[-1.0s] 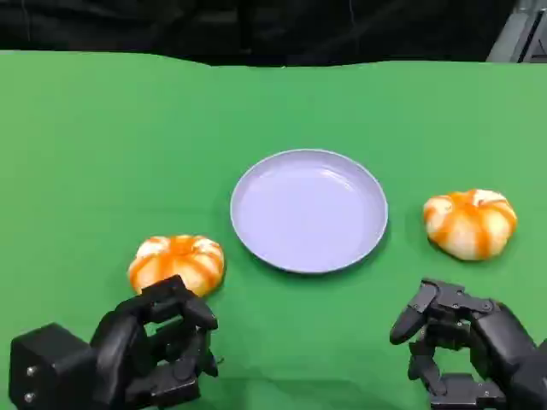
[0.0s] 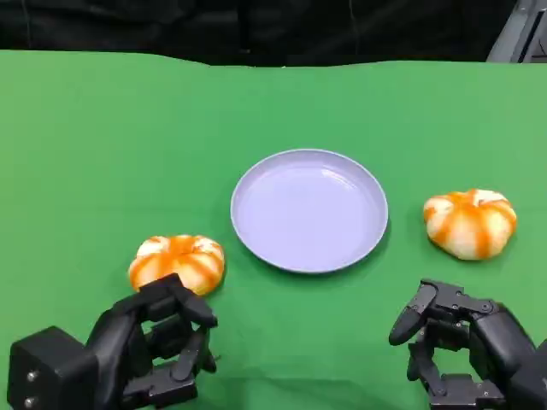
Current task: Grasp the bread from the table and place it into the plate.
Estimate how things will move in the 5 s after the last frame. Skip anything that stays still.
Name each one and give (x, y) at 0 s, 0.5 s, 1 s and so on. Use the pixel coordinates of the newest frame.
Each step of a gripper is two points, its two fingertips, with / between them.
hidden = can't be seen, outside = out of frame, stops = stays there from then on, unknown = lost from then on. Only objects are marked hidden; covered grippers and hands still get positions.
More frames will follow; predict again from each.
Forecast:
orange striped bread bun: (177, 272) (177, 272) (177, 272) (177, 272) (177, 272) (177, 272) (176, 271) (176, 268) (180, 264) (191, 251) (217, 224)
left gripper: (213, 368)/(215, 324) (217, 325)/(206, 260) (207, 333)/(178, 237) (198, 340)/(173, 232) (180, 343)/(173, 239) (186, 328)/(185, 236) (191, 312)/(193, 236) (188, 301)/(192, 246) (190, 292)/(197, 252) (197, 284)/(206, 240) (218, 258)/(231, 212)
right gripper: (412, 377)/(392, 342) (408, 378)/(388, 343) (403, 378)/(383, 343) (400, 378)/(381, 344) (395, 378)/(376, 345) (392, 378)/(373, 345) (391, 378)/(372, 344) (391, 378)/(371, 344) (386, 378)/(366, 343) (382, 377)/(362, 343) (390, 384)/(369, 350)

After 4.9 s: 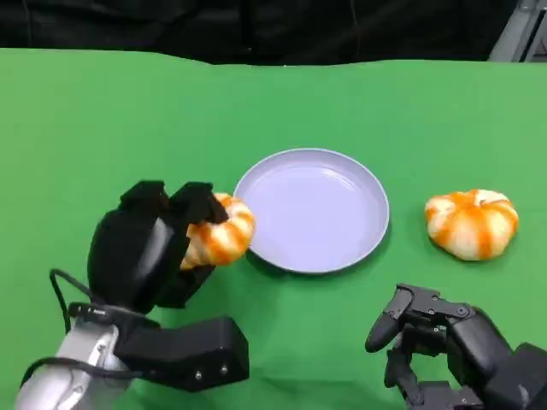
orange striped bread bun: (211, 231) (243, 194) (268, 185) (289, 202) (304, 199) (297, 203) (289, 208) (283, 211) stops
left gripper: (213, 266)/(225, 220) (240, 230)/(256, 183) (266, 219)/(281, 173) (288, 234)/(301, 189) (301, 232)/(315, 187) (297, 229)/(315, 170) (294, 226)/(314, 153) (288, 232)/(309, 149) (269, 274)/(284, 196) (250, 315)/(260, 243) (223, 346)/(235, 302)
right gripper: (390, 384)/(368, 349) (392, 386)/(369, 351) (391, 389)/(368, 354) (392, 392)/(368, 357) (391, 395)/(367, 360) (391, 395)/(366, 361) (391, 395)/(366, 361) (391, 395)/(366, 361) (392, 394)/(368, 359) (394, 392)/(369, 356) (396, 390)/(372, 353)

